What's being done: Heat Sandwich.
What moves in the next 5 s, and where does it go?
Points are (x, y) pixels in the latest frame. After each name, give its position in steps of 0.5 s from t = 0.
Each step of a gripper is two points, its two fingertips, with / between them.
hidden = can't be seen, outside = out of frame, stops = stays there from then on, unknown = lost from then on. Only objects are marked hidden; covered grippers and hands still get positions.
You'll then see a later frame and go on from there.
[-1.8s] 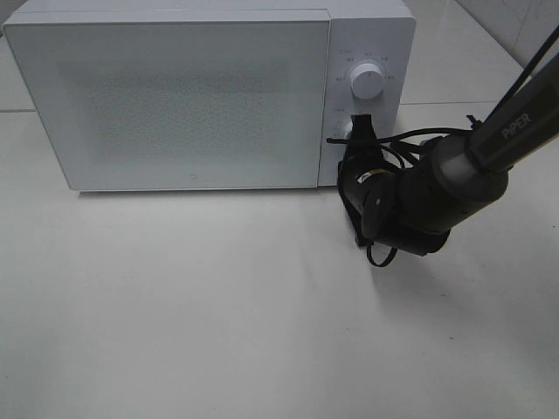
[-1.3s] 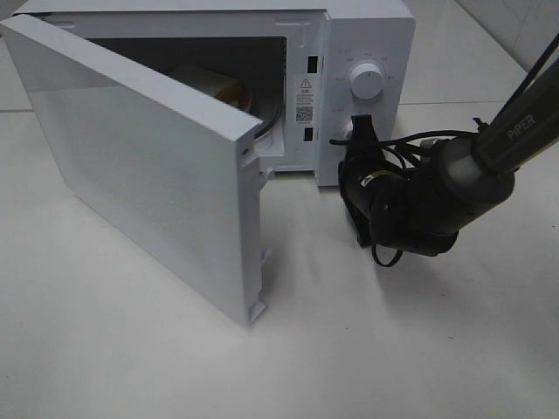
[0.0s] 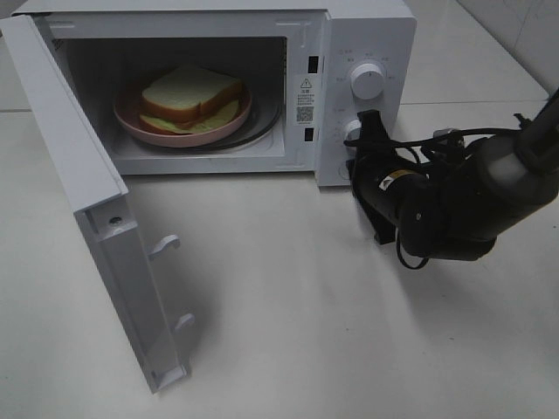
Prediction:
right gripper: (355, 171)/(355, 166) (393, 171)/(392, 165) (440, 148)/(438, 141) (411, 157)/(415, 151) (423, 168)/(428, 162) (404, 187)/(410, 184) (409, 250)/(418, 253) (374, 260)/(383, 262) (302, 235)/(312, 237) (263, 221)/(273, 223) (238, 213)/(248, 215)

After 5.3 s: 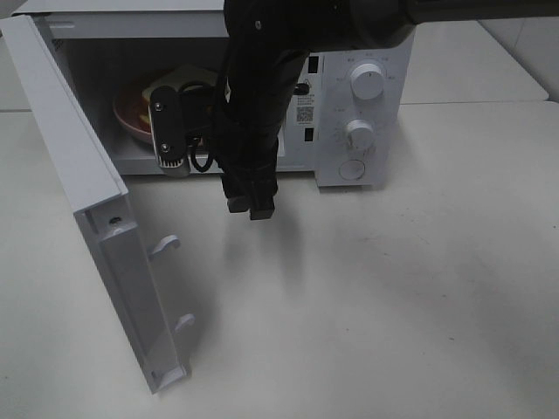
pink plate with sandwich: (183, 109) (183, 109) (183, 109) (183, 109) (183, 109) (183, 109) (183, 109) (183, 109) (186, 110) (195, 106) (208, 101)
right gripper: (229, 207)/(239, 209) (218, 189)/(228, 191) (209, 172)/(218, 173) (214, 164)/(223, 161) (225, 157)/(232, 146) (229, 147)/(234, 129) (223, 142)/(229, 121) (219, 146)/(225, 124) (225, 148)/(227, 130) (227, 144)/(229, 133) (225, 143)/(227, 134)

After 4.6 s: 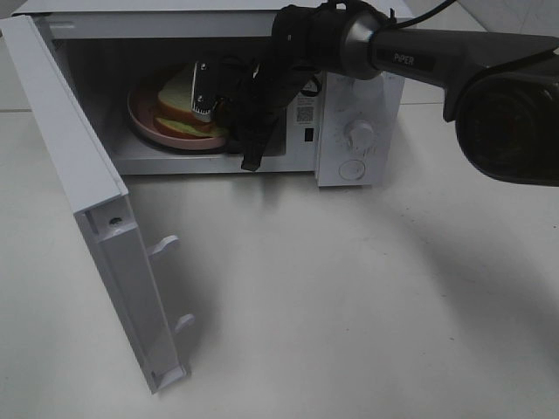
pink plate with sandwich: (197, 106) (210, 100) (214, 107) (211, 119) (205, 121) (204, 115) (197, 113) (202, 123) (212, 147) (228, 172) (257, 203)
right gripper: (227, 143)/(229, 134) (225, 143)/(227, 134) (223, 151)/(225, 142) (220, 160)/(221, 152) (217, 162)/(218, 153) (217, 157)/(218, 149) (215, 159)/(216, 150) (225, 174)/(227, 166) (237, 205)/(239, 196) (257, 237)/(258, 227) (296, 277)/(298, 266)

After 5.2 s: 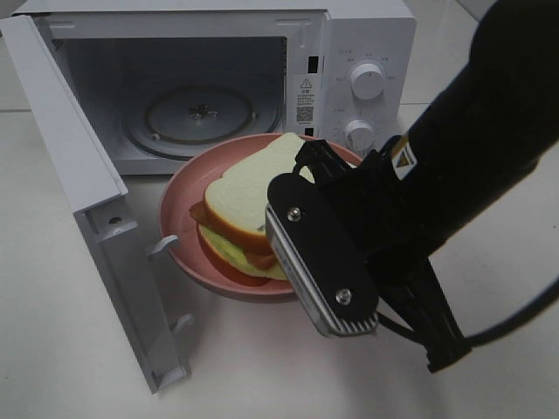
pink plate with sandwich: (271, 216) (323, 235) (388, 227) (496, 185) (549, 192) (557, 199) (557, 234) (557, 255) stops
right gripper: (316, 295)/(318, 284) (383, 319)/(384, 308) (436, 305)/(438, 294) (476, 252)/(481, 243) (520, 237)/(526, 230) (543, 227)/(550, 220) (523, 248)/(531, 242) (494, 260)/(514, 254) (477, 251)/(536, 245) (495, 205)/(553, 202) (517, 196)/(557, 191)

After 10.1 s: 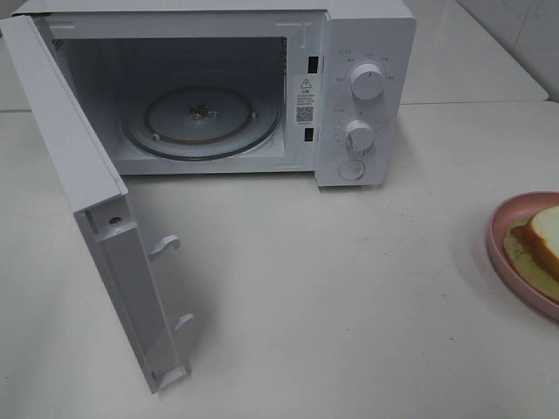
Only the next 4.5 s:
white microwave door: (98, 197) (98, 197) (98, 197) (98, 197) (99, 197) (112, 189) (141, 169) (157, 154) (170, 130) (177, 109)
left gripper: outside outside outside outside (34, 143)/(39, 150) (48, 136)/(54, 142) (38, 117)/(44, 124) (72, 105)/(80, 110) (136, 95)/(144, 99) (201, 80)/(209, 83)

